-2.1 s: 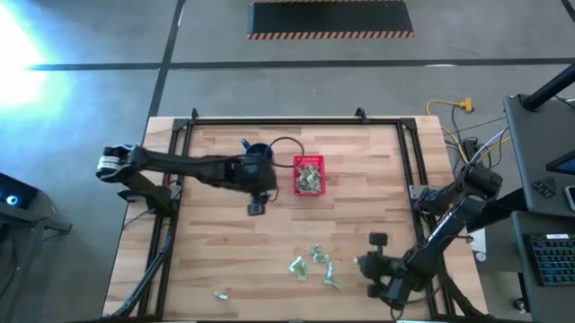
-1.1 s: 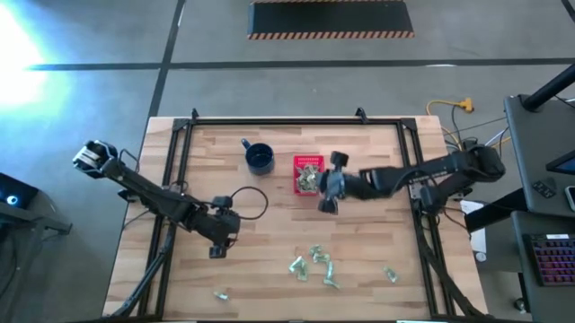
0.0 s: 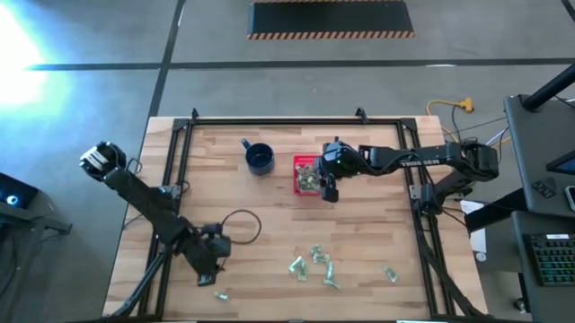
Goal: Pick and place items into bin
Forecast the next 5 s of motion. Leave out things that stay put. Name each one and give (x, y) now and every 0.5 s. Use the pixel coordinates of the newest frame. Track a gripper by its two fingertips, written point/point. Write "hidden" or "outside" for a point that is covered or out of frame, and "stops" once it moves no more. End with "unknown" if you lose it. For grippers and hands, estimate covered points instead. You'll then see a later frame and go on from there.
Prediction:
green wrapped candy: (221, 296) (221, 296) (222, 296) hidden hidden hidden (309, 175) (313, 177) stops
robot's left gripper: (227, 257)/(225, 270) (228, 289)/(227, 302) (228, 292)/(227, 300) (236, 279)/(236, 279) (272, 214)/(272, 214) (297, 180)/(297, 180) (311, 172)/(311, 172) (316, 167)/(317, 176) stops
robot's right gripper: (312, 181)/(312, 174) (310, 189)/(310, 182) (310, 192)/(310, 186) (310, 193)/(310, 187) (322, 208)/(321, 203) (332, 226)/(331, 222) (344, 245)/(344, 241) (363, 264)/(364, 261) (386, 279)/(387, 275) (386, 277)/(390, 269) (386, 275)/(389, 269)

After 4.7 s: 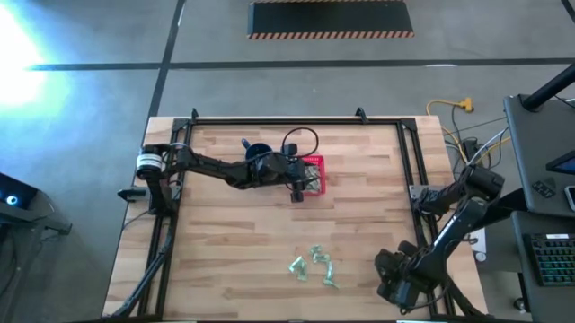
robot's left gripper: (315, 165)/(316, 176) (315, 170)/(316, 182) (295, 180)/(295, 191) (276, 212)/(273, 224) (265, 229)/(262, 240) (260, 238)/(257, 249) (275, 242)/(271, 254) (288, 252)/(284, 264) (298, 261)/(293, 272) (301, 259)/(297, 270) (300, 260)/(299, 262)
robot's right gripper: (385, 276)/(390, 267) (387, 273)/(388, 271) (363, 252)/(363, 252) (341, 208)/(341, 208) (319, 180)/(319, 180) (310, 165)/(311, 164) (307, 182)/(309, 173) (315, 209)/(314, 202) (322, 226)/(321, 219) (328, 229)/(327, 223) (330, 229)/(329, 224)

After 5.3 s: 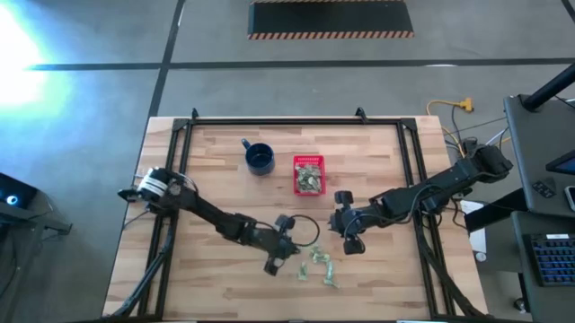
green wrapped candy: (299, 251) (307, 194) (309, 175) stops
green wrapped candy: (315, 249) (315, 249) (315, 249) (315, 249) (315, 249) (315, 249) (315, 249) (315, 247) (315, 245) (317, 191) (312, 168)
robot's left gripper: (301, 251)/(300, 252) (307, 194)/(307, 194) (309, 171)/(310, 172) (311, 170)/(311, 174) (306, 175)/(307, 186) (292, 204)/(291, 215) (286, 214)/(284, 226) stops
robot's right gripper: (330, 228)/(329, 225) (331, 229)/(330, 225) (331, 228)/(330, 225) (330, 228)/(330, 225) (328, 239)/(327, 235) (319, 249)/(318, 245) (318, 250)/(316, 242) (316, 247)/(315, 240) (315, 243)/(315, 242) (317, 188)/(317, 188) (314, 161)/(314, 161)

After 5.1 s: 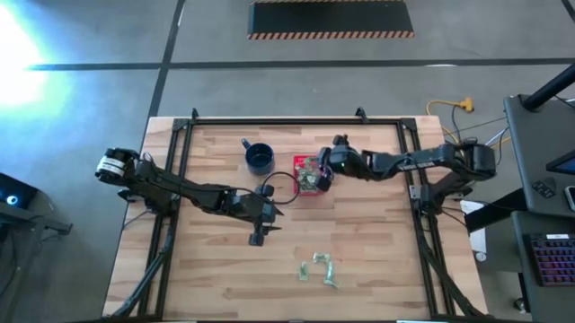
green wrapped candy: (303, 271) (303, 271) (303, 271) (303, 271) (302, 270) (301, 269) (305, 261) (310, 229) (312, 181) stops
robot's left gripper: (283, 215)/(281, 227) (283, 215)/(281, 227) (290, 242)/(284, 253) (307, 265)/(299, 275) (311, 262)/(304, 272) (307, 261)/(300, 270) (304, 264)/(303, 266) (314, 220)/(314, 220) (306, 165)/(306, 165) (305, 165)/(307, 171) (292, 199)/(291, 208)
robot's right gripper: (314, 160)/(314, 160) (313, 166)/(314, 163) (315, 185)/(316, 177) (333, 215)/(332, 208) (338, 220)/(338, 214) (337, 219)/(337, 214) (337, 218)/(337, 215) (337, 219)/(337, 215) (338, 217)/(338, 213) (333, 218)/(333, 215) (327, 240)/(326, 234)

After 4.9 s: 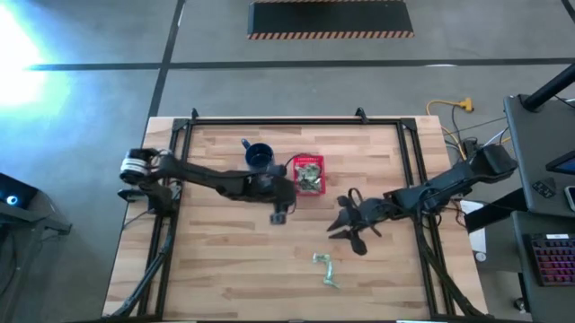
green wrapped candy: (321, 257) (321, 257) (320, 256) (319, 255) hidden (305, 173) stops
robot's left gripper: (294, 189)/(295, 199) (281, 218)/(279, 228) stops
robot's right gripper: (329, 236)/(328, 231) (320, 257)/(317, 249) (318, 260)/(316, 253) (318, 256)/(317, 255) (308, 222)/(308, 221) (309, 164)/(310, 163) (306, 162)/(306, 161) (305, 165)/(307, 159) (308, 187)/(308, 178) (327, 243)/(324, 235) (330, 267)/(328, 260)

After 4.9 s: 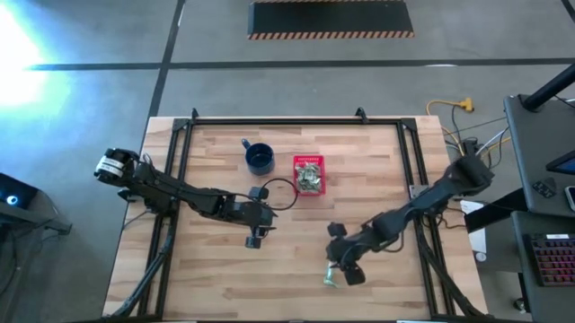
green wrapped candy: (329, 270) (329, 271) (330, 271) (330, 268) hidden hidden (304, 171) stops
robot's right gripper: (330, 266)/(328, 259) (331, 269)/(329, 263) (332, 266)/(330, 261) (330, 257)/(330, 257) (315, 216)/(315, 216) (309, 168)/(309, 168) (309, 167)/(309, 167) (309, 170)/(312, 162) (318, 216)/(317, 206) (330, 268)/(328, 257) (329, 287)/(328, 278)

